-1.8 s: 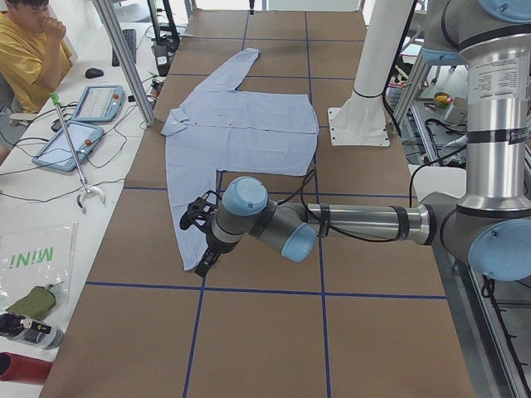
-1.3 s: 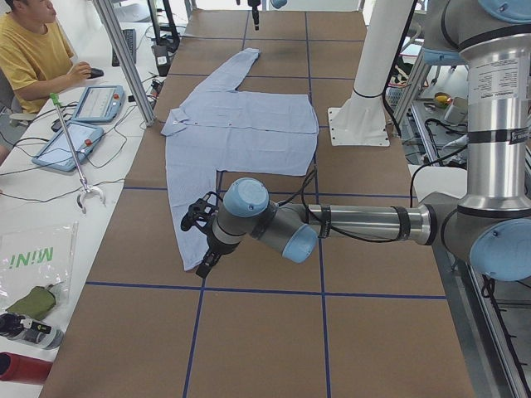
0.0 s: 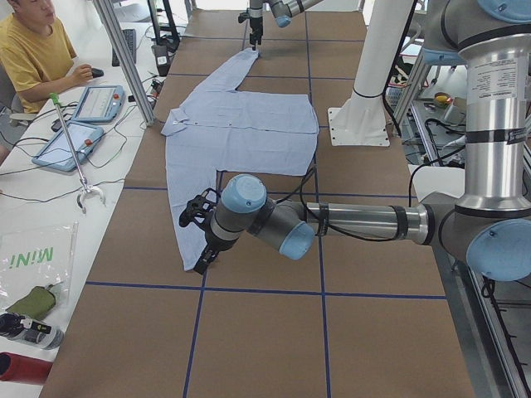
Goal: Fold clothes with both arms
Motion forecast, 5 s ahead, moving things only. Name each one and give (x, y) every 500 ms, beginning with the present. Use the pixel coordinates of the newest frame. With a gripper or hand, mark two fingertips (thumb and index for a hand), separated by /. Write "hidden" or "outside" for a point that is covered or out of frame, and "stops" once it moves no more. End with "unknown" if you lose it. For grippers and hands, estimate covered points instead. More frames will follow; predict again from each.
person's hand: (88, 77)/(95, 71) (68, 88)/(75, 87) (49, 99)/(54, 103) (31, 110)/(35, 117) (35, 114)/(38, 120) stops
robot's left gripper: (201, 269)/(218, 244) (200, 269)/(217, 244) (200, 268)/(217, 244) (200, 267)/(217, 243) (199, 266)/(216, 242) (200, 264)/(215, 239) (201, 259)/(215, 232) (203, 256)/(218, 231) (213, 258)/(227, 232) (214, 260)/(227, 233) (214, 264)/(224, 237)
robot's right gripper: (255, 51)/(260, 45) (257, 53)/(261, 48) (259, 51)/(259, 51) (250, 49)/(250, 49) (234, 65)/(234, 65) (221, 94)/(221, 94) (213, 110)/(214, 110) (218, 120)/(218, 120) (221, 123)/(221, 123) (218, 125)/(224, 123) (215, 113)/(227, 111)

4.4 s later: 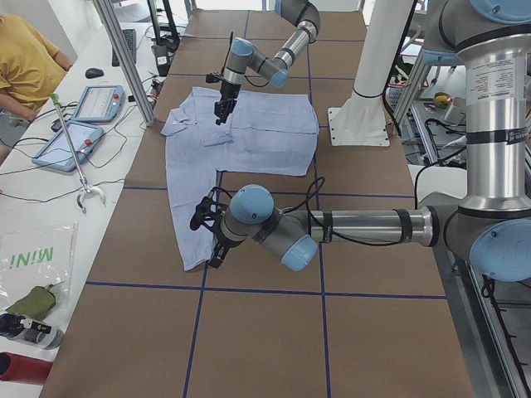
light blue shirt: (229, 146) (229, 146) (229, 146) (229, 146) (229, 146) (229, 146) (229, 146) (230, 144) (232, 140) (235, 136) (238, 131)
robot's left gripper: (214, 259)/(227, 233) (217, 264)/(227, 237) (203, 265)/(210, 238) (202, 256)/(206, 231) (201, 262)/(203, 241) (207, 264)/(208, 249) (210, 261)/(211, 250) (209, 237)/(209, 237) (203, 178)/(203, 178) (221, 116)/(221, 116) (229, 86)/(229, 86)
robot's right gripper: (218, 125)/(223, 123) (215, 118)/(227, 116) (217, 94)/(229, 93) (222, 81)/(233, 80) (222, 73)/(232, 73) (223, 72)/(233, 71) (223, 72)/(234, 72) (224, 74)/(235, 73) (225, 69)/(234, 67) (229, 60)/(236, 57) (231, 60)/(238, 56)

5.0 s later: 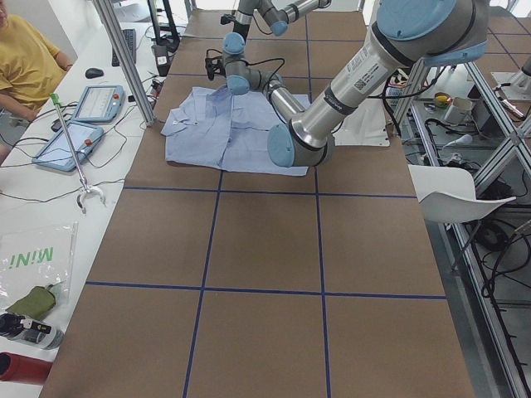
robot's left gripper: (228, 86)/(228, 86) (232, 86)/(232, 86) (236, 87)/(233, 71) (248, 106)/(245, 88) (256, 125)/(253, 105) (260, 125)/(257, 105) (261, 126)/(258, 105) (261, 125)/(258, 105) (261, 125)/(258, 105) (260, 126)/(258, 105) (267, 142)/(264, 121)
robot's right gripper: (231, 60)/(238, 56) (231, 59)/(238, 55) (233, 57)/(240, 54) (256, 65)/(264, 63) (288, 90)/(295, 86) (301, 96)/(309, 91) (302, 98)/(309, 92) (302, 98)/(308, 93) (303, 98)/(307, 95) (305, 96)/(305, 96) (306, 91)/(306, 91)

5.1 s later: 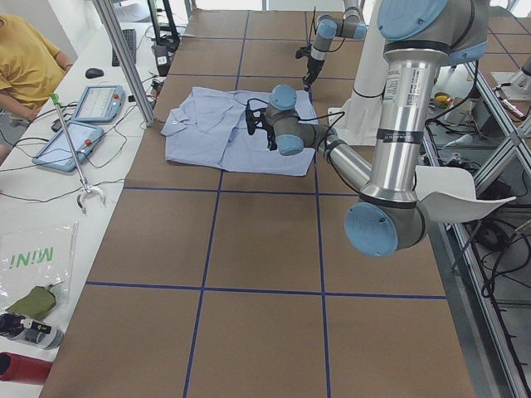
person's hand: (37, 114)/(40, 120) (37, 114)/(40, 120) (37, 114)/(39, 120) (36, 112)/(39, 118) (35, 109)/(37, 115) (34, 105)/(36, 111) (72, 83)/(79, 85) (95, 70)/(103, 71) stops
robot's left gripper: (269, 147)/(266, 126) (277, 164)/(273, 146) (285, 170)/(281, 155) (294, 175)/(290, 162) (298, 179)/(295, 165) (300, 178)/(297, 167) (301, 178)/(299, 169) (302, 178)/(300, 171) (304, 172)/(303, 170) (306, 168)/(306, 167) (308, 152)/(308, 152)

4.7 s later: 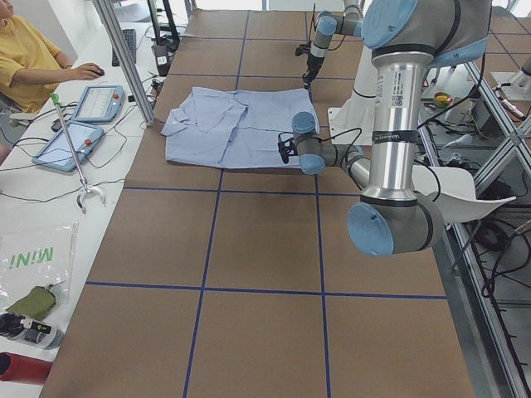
light blue shirt: (240, 129) (239, 128) (237, 127) (234, 126) (227, 127) (223, 126) (220, 126) (216, 127) stops
robot's left gripper: (306, 164)/(306, 164) (310, 147)/(310, 147) (311, 140)/(311, 140) (291, 145)/(291, 145) (257, 144)/(257, 144) (232, 141)/(232, 141) (208, 140)/(208, 140) (191, 147)/(191, 146) (184, 152)/(184, 152) (186, 154)/(186, 154) (186, 157)/(185, 154)
robot's right gripper: (306, 88)/(306, 88) (307, 79)/(307, 79) (305, 74)/(305, 74) (290, 71)/(290, 71) (270, 61)/(270, 61) (249, 61)/(249, 61) (231, 54)/(231, 54) (219, 67)/(219, 67) (210, 76)/(210, 76) stops

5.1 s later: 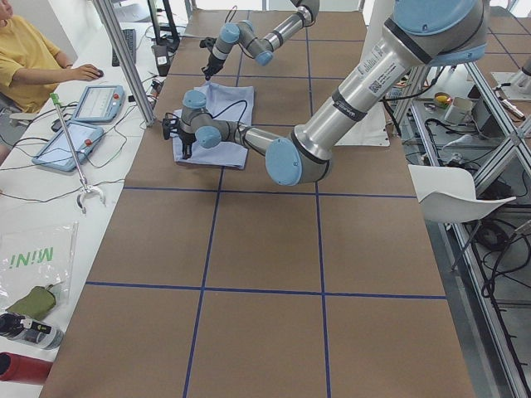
light blue shirt: (214, 126) (214, 127) (214, 127) (214, 127) (214, 127) (214, 127) (214, 127) (214, 126) (241, 116) (265, 109) (277, 107)
robot's left gripper: (185, 159)/(184, 153) (181, 161)/(180, 152) (186, 161)/(186, 152) (187, 161)/(188, 152) (187, 161)/(187, 152) (187, 161)/(187, 152) (187, 161)/(187, 152) (187, 160)/(188, 151) (196, 156)/(196, 146) (210, 152)/(210, 142) (230, 143)/(229, 132)
robot's right gripper: (207, 79)/(207, 79) (201, 72)/(201, 72) (198, 70)/(207, 69) (230, 78)/(239, 77) (244, 84)/(254, 84) (247, 88)/(256, 87) (252, 89)/(253, 89) (253, 87)/(253, 87) (284, 82)/(284, 82) (322, 77)/(322, 77) (335, 76)/(336, 75)

